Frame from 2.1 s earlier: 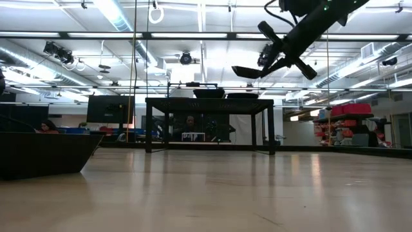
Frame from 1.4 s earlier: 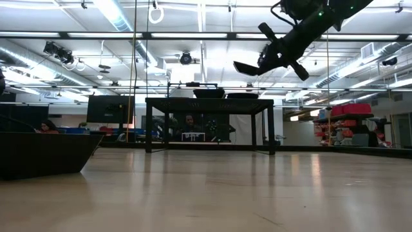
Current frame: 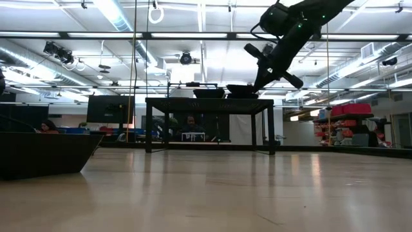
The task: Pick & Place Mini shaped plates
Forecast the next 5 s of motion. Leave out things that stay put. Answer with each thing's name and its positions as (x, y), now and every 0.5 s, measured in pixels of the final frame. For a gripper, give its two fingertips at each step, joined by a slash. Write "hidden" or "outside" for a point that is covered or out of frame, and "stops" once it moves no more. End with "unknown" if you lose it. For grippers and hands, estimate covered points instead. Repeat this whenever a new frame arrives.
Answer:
robot's right gripper: (253, 92)/(253, 92) (253, 92)/(254, 93) (252, 91)/(258, 96) (244, 82)/(252, 90) (248, 82)/(255, 88) (249, 81)/(256, 87) (244, 77)/(251, 84) (240, 71)/(241, 72) (239, 53)/(239, 53) (238, 70)/(238, 70) (238, 89)/(238, 89)

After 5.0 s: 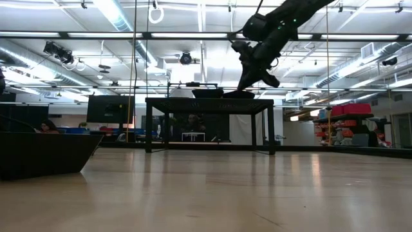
robot's right gripper: (238, 89)/(238, 89) (243, 96)/(243, 96) (245, 98)/(245, 98) (248, 100)/(248, 100) (248, 96)/(248, 96) (244, 90)/(244, 90) (243, 91)/(243, 91) (240, 91)/(240, 91) (240, 95)/(240, 95) (242, 98)/(242, 98) (244, 101)/(244, 101)

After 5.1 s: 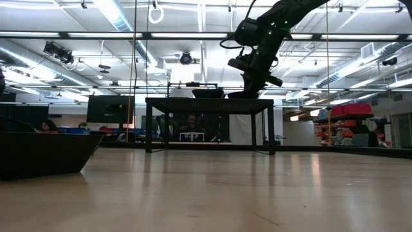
robot's right gripper: (244, 101)/(244, 101) (245, 101)/(245, 101) (244, 97)/(244, 97) (241, 70)/(241, 70) (245, 53)/(245, 53) (272, 26)/(272, 29) outside/(306, 2) outside/(352, 21) outside outside outside

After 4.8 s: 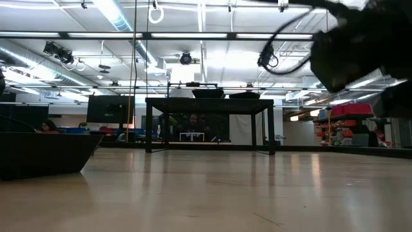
black footed mini plate: hidden hidden hidden hidden hidden (293, 118) (181, 79) (160, 55) (158, 68) (149, 98) (140, 127)
robot's right gripper: outside outside outside outside outside (312, 111)/(312, 111) (195, 85)/(195, 85) (174, 60)/(174, 60) (172, 72)/(172, 72) (157, 105)/(157, 105) (144, 132)/(144, 132)

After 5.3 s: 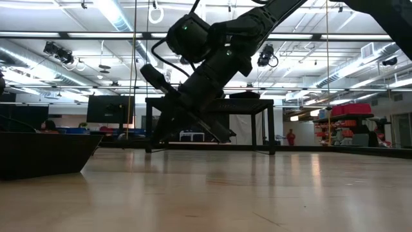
black footed mini plate: (135, 145) (137, 148) (139, 151) stops
robot's left gripper: outside outside outside outside outside outside (153, 10)/outside (131, 28)/(145, 10) (129, 62)/(148, 54) (139, 80)/(159, 71) (118, 122)/(144, 117)
robot's right gripper: (151, 142)/(151, 142) (156, 146)/(156, 147) (156, 146)/(157, 147) (148, 140)/(160, 150) (171, 88)/(185, 100) (236, 43)/(245, 52) (252, 26)/(259, 35) (256, 30)/(262, 38) (262, 32)/(267, 39) (282, 1)/(284, 11) (294, 1)/(294, 10)

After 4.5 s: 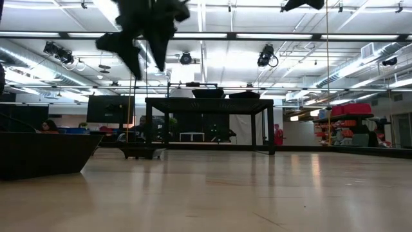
black footed mini plate: (141, 153) (141, 153) (141, 153) (141, 153) (141, 153) (142, 153) (144, 153) (149, 152) (153, 140) (166, 103) (175, 69)
robot's left gripper: (139, 80)/(159, 71) (118, 122)/(144, 117) (114, 147)/(141, 141) (114, 153)/(134, 149) (117, 159)/(136, 154) (120, 158)/(131, 156) (126, 157)/(131, 156) (134, 155)/(135, 155) (141, 146)/(142, 146) (160, 105)/(161, 105) (172, 69)/(172, 69)
robot's right gripper: (282, 1)/(284, 11) (294, 1)/(294, 10) (293, 2)/(294, 10) (291, 3)/(293, 11) (290, 3)/(292, 11) (290, 3)/(291, 11) (290, 3)/(291, 11) (290, 3)/(291, 11) (290, 3)/(291, 11) (289, 3)/(291, 11) (287, 0)/(289, 9)

